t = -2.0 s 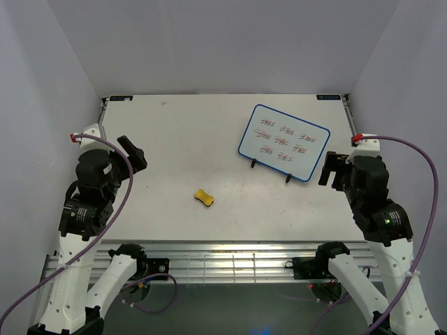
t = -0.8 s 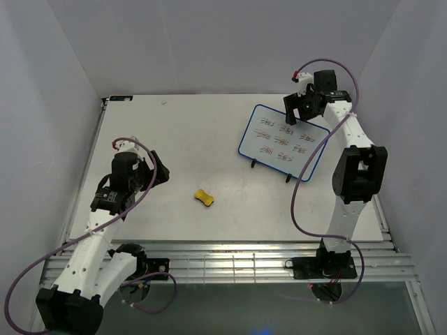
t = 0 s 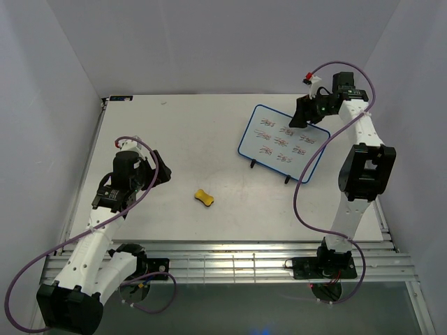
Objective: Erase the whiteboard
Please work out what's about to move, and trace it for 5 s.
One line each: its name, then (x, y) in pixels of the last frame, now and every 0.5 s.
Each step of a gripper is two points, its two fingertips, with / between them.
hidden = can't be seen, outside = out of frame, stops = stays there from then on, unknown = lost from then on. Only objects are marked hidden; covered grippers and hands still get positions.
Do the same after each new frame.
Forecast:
blue-framed whiteboard: (284, 144) (282, 145) (281, 147) (286, 143) (290, 134) (280, 145) (270, 162) (259, 178) (257, 182) (257, 183) (251, 186)
yellow eraser: (204, 198) (204, 198) (204, 198) (204, 198) (204, 198) (204, 198) (204, 198) (204, 198) (203, 198) (203, 198) (209, 181)
robot's left gripper: (148, 177)/(169, 171) (148, 177)/(169, 171) (149, 178)/(170, 171) (149, 178)/(170, 171) (147, 178)/(168, 170) (167, 188)/(187, 179) (190, 204)/(211, 194) (193, 202)/(209, 191) (196, 200)/(207, 193) (198, 199)/(204, 194) (204, 167)/(211, 166)
robot's right gripper: (289, 125)/(299, 120) (290, 131)/(296, 128) (292, 131)/(293, 131) (295, 129)/(296, 128) (299, 120)/(300, 120) (269, 145)/(270, 145) (265, 160)/(266, 160) (263, 167)/(263, 167) (261, 168)/(262, 168) (260, 169)/(261, 169) (258, 171)/(258, 171)

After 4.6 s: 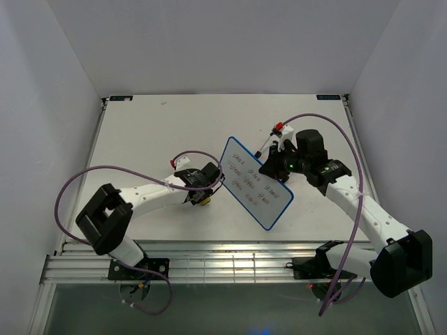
blue-framed whiteboard: (256, 183) (250, 187) (245, 192) (244, 192) (243, 192) (242, 191) (241, 189) (238, 189) (231, 183) (226, 184) (223, 186)
yellow eraser: (202, 197) (211, 176) (220, 159) (230, 166) (232, 170) (213, 158) (234, 168) (218, 157) (235, 185) (230, 182) (226, 180)
robot's left gripper: (197, 196)/(204, 191) (207, 164)/(215, 165) (217, 157)/(225, 160) (227, 160)/(234, 164) (227, 168)/(234, 170) (213, 156)/(220, 158) (226, 160)/(233, 163) (219, 156)/(226, 158) (233, 183)/(240, 186) (209, 163)/(216, 163) (225, 177)/(232, 178)
robot's right gripper: (260, 169)/(260, 169) (256, 172)/(257, 172) (251, 175)/(252, 174) (251, 175)/(251, 175) (250, 175)/(250, 175) (249, 174)/(250, 174) (248, 173)/(249, 173) (247, 172)/(247, 172) (239, 167)/(239, 167) (234, 168)/(234, 168) (232, 172)/(232, 172)

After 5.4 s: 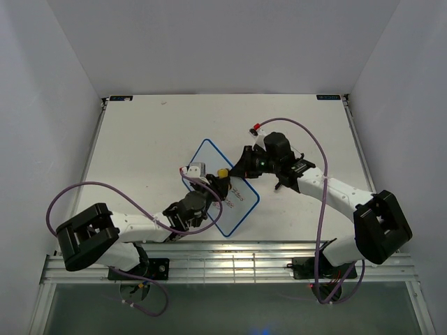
blue-framed whiteboard: (220, 187) (223, 179) (226, 177) (225, 177) (226, 177) (226, 177) (225, 178) (226, 179) (225, 183) stops
yellow eraser: (223, 178) (232, 188) (241, 190) (244, 193) (244, 191) (246, 191) (241, 189) (218, 177) (231, 196) (231, 196) (221, 186)
robot's left gripper: (223, 178)/(230, 178) (230, 188)/(237, 188) (240, 190)/(246, 192) (241, 190)/(247, 194) (229, 180)/(236, 182) (245, 190)/(250, 195) (238, 186)/(244, 189) (216, 176)/(222, 177) (232, 197)/(237, 201) (235, 196)/(241, 200) (220, 181)/(227, 182)
robot's right gripper: (229, 171)/(230, 171) (231, 164)/(232, 164) (233, 162)/(233, 162) (232, 162)/(233, 162) (233, 157)/(234, 157) (232, 161)/(232, 161) (231, 162)/(232, 162) (233, 164)/(233, 164) (231, 166)/(232, 166) (231, 165)/(232, 165) (234, 163)/(235, 163)

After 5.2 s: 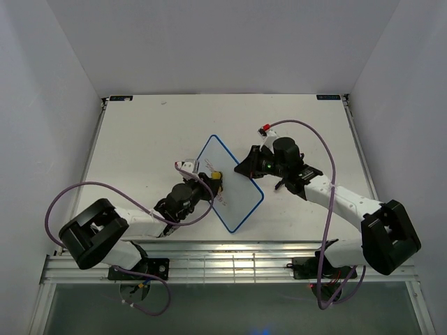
yellow eraser: (217, 181) (210, 168) (208, 154) (213, 172) (206, 181) (203, 182) (207, 183) (211, 183) (222, 191) (220, 194) (227, 195)
robot's left gripper: (214, 178)/(220, 179) (205, 166)/(211, 166) (208, 154)/(213, 153) (216, 173)/(222, 173) (199, 184)/(204, 181) (206, 182)/(211, 180) (214, 181)/(219, 179) (210, 183)/(215, 180) (225, 191)/(231, 189) (214, 194)/(219, 192) (230, 193)/(236, 193)
robot's right gripper: (235, 168)/(235, 168) (239, 169)/(239, 169) (240, 173)/(241, 173) (239, 172)/(240, 172) (238, 171)/(238, 171) (239, 168)/(239, 168) (240, 166)/(241, 166) (242, 166)/(242, 166) (241, 165)/(242, 164) stops

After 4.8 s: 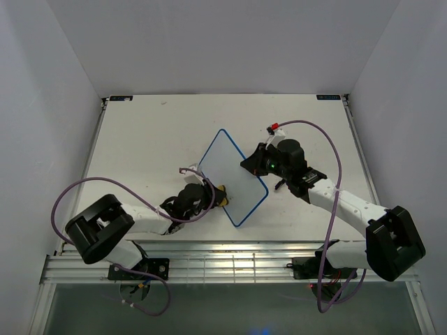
yellow eraser: (221, 195) (235, 192) (222, 189) (220, 202) (221, 189) (211, 166) (216, 162) (237, 181) (252, 188) (255, 197) (242, 204)
robot's left gripper: (220, 194)/(226, 193) (234, 191)/(240, 191) (217, 184)/(222, 183) (219, 201)/(225, 202) (218, 187)/(224, 187) (209, 164)/(214, 163) (215, 161)/(220, 161) (237, 182)/(242, 183) (252, 187)/(257, 190) (254, 196)/(259, 200) (243, 204)/(248, 208)
robot's right gripper: (241, 163)/(242, 163) (242, 163)/(242, 163) (241, 168)/(242, 168) (242, 170)/(242, 170) (244, 170)/(244, 170) (244, 172)/(245, 172) (245, 172)/(246, 172) (245, 169)/(246, 169) stops

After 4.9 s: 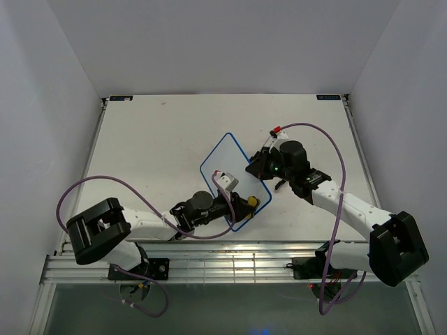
blue-framed whiteboard: (235, 181) (235, 182) (237, 175) (238, 174) (236, 174) (241, 170) (258, 154) (283, 142) (285, 142) (285, 149) (286, 154)
yellow eraser: (251, 206) (208, 197) hidden hidden (191, 200) stops
robot's left gripper: (250, 203)/(255, 208) (208, 197)/(215, 197) (187, 199)/(194, 197) (180, 202)/(199, 196) (177, 194)/(199, 186) (169, 182)/(193, 178) (161, 185)/(186, 183) stops
robot's right gripper: (247, 168)/(248, 168) (246, 168)/(247, 168) (246, 159)/(246, 159) (248, 158)/(250, 158) (244, 160)/(245, 159) (246, 157)/(247, 156) (259, 143)/(260, 143) (289, 128)/(289, 128) (291, 129)/(292, 129) (290, 135)/(290, 134) (292, 140)/(294, 139)

